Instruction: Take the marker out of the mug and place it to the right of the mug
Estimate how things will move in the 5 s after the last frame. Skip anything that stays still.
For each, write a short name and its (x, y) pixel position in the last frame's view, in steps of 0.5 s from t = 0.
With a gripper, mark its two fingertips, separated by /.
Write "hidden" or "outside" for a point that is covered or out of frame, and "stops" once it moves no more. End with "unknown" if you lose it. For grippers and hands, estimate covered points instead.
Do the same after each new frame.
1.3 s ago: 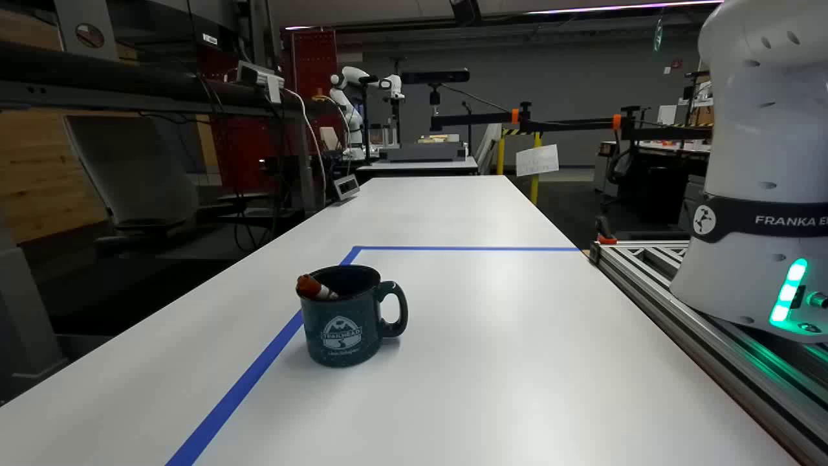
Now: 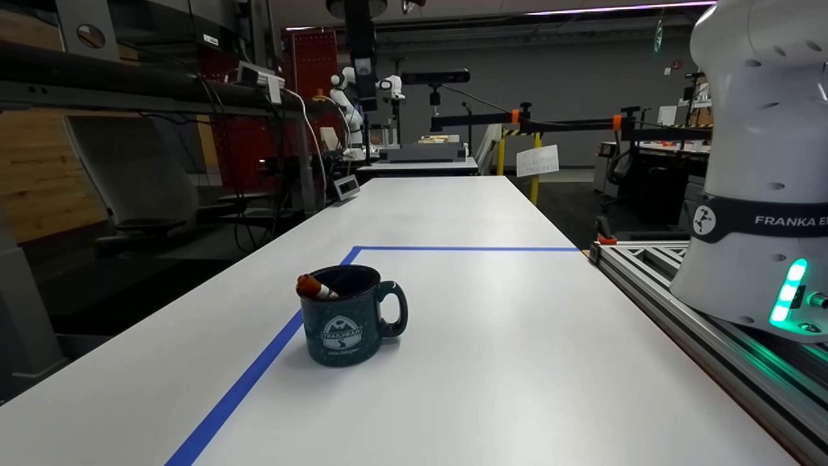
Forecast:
brown marker: (333, 306) (333, 306) (333, 306) (333, 306) (333, 306) (333, 306) (333, 306) (333, 306) (332, 304) (328, 296) (323, 288)
gripper: (370, 112)/(369, 101) (347, 150)/(363, 146) (340, 163)/(360, 161) (328, 195)/(351, 201) (330, 225)/(348, 234) (336, 247)/(341, 250) (333, 260)/(339, 263) (329, 272)/(338, 277) (318, 279)/(334, 288) (313, 291)/(319, 295) (307, 284)/(314, 288)

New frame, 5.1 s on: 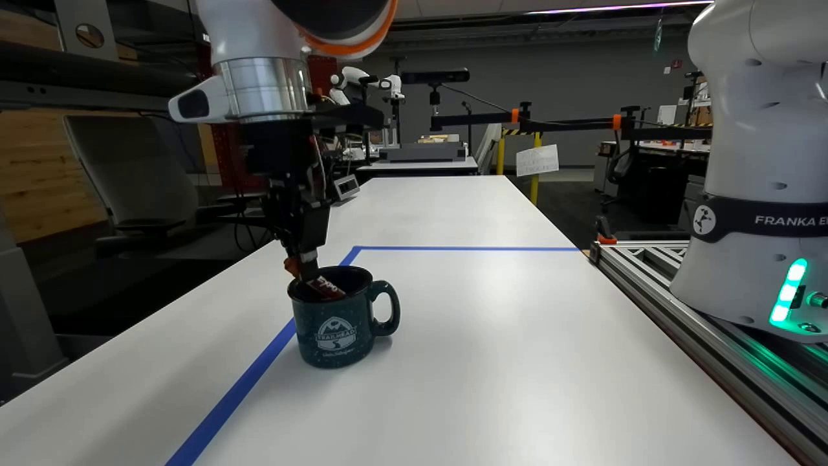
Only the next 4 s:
brown marker: (322, 286) (320, 239) (351, 213) (388, 251) (393, 277) (383, 281) (373, 284) (367, 282) (363, 274)
gripper: (304, 273)/(311, 276) (302, 224)/(308, 227) (335, 196)/(339, 198) (378, 239)/(380, 241) (377, 268)/(379, 271) (367, 283)/(368, 288) (353, 287)/(355, 294) (335, 261)/(337, 280) (329, 219)/(322, 233)

